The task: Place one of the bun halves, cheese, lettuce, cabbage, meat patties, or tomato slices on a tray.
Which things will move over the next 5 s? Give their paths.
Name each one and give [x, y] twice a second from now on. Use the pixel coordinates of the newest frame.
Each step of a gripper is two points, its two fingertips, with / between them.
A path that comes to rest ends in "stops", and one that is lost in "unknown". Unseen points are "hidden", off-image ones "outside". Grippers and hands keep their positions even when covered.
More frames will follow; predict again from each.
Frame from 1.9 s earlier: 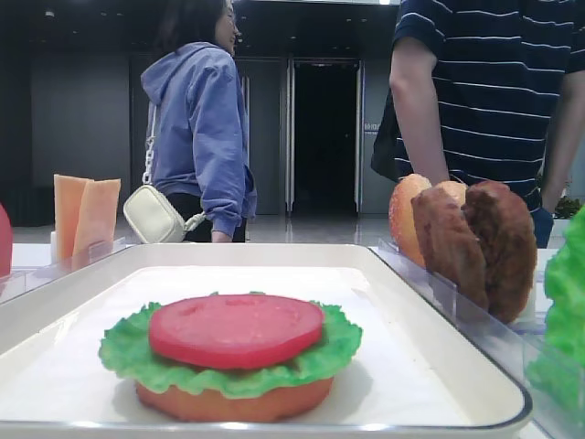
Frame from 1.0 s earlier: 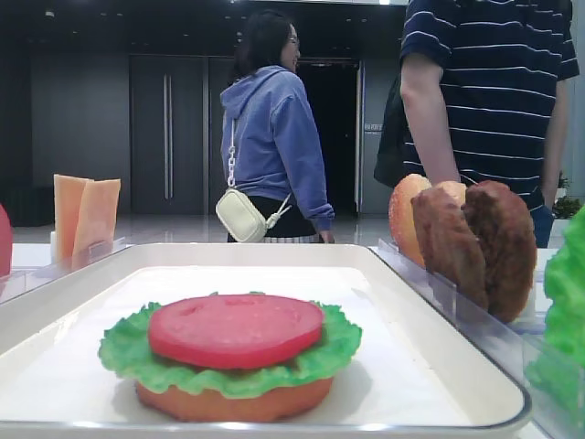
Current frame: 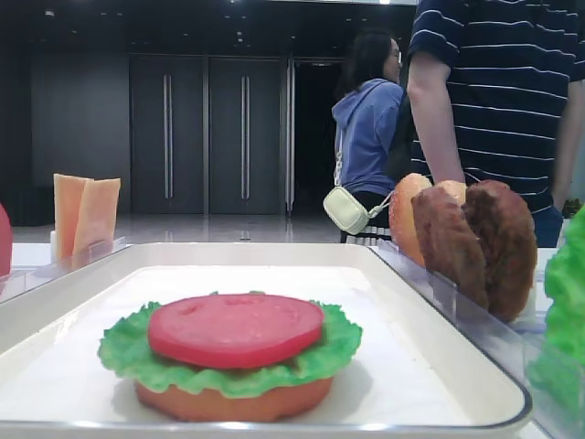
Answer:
black robot gripper: outside outside outside outside outside [451, 44]/[545, 60] [403, 80]/[495, 95] [380, 134]/[464, 145] [374, 168]/[452, 177] [379, 186]/[453, 193] [387, 191]/[460, 195]

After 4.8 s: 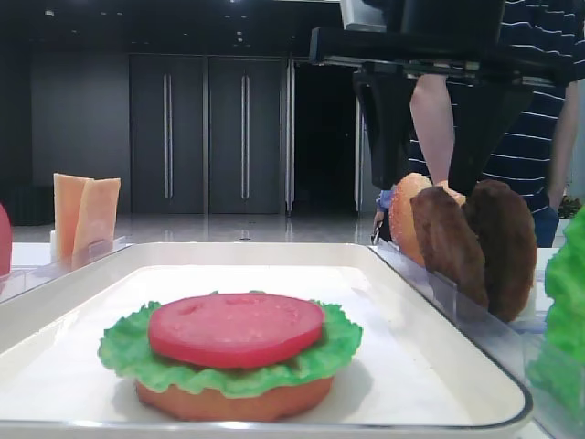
brown meat patty: [450, 250] [450, 250] [452, 250] [454, 249] [455, 244] [446, 198] [412, 120] [273, 83] [154, 73] [168, 137] [182, 201]
black robot gripper: [385, 188]/[458, 194] [392, 196]/[464, 198] [406, 225]/[467, 222] [428, 239]/[472, 230] [440, 229]/[472, 221] [431, 180]/[464, 172] [399, 94]/[441, 91] [262, 47]/[316, 58] [151, 30]/[205, 57] [169, 94]/[224, 114] [188, 158]/[243, 171]

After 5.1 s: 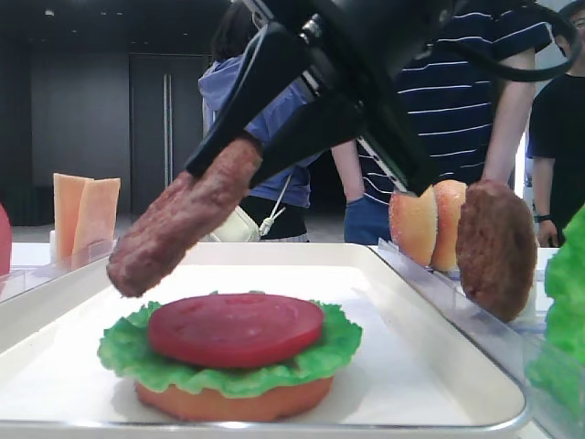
brown meat patty: [186, 216] [198, 218] [210, 219] [208, 219] [216, 251] [224, 263] [233, 276] [235, 288] [238, 299] stops
black robot gripper: [192, 173]/[248, 185] [205, 176]/[260, 187] [218, 180]/[272, 190] [216, 178]/[272, 188] [223, 208]/[281, 218] [221, 208]/[294, 241] [219, 209]/[308, 265] [299, 169]/[385, 219] [379, 128]/[463, 172] outside outside

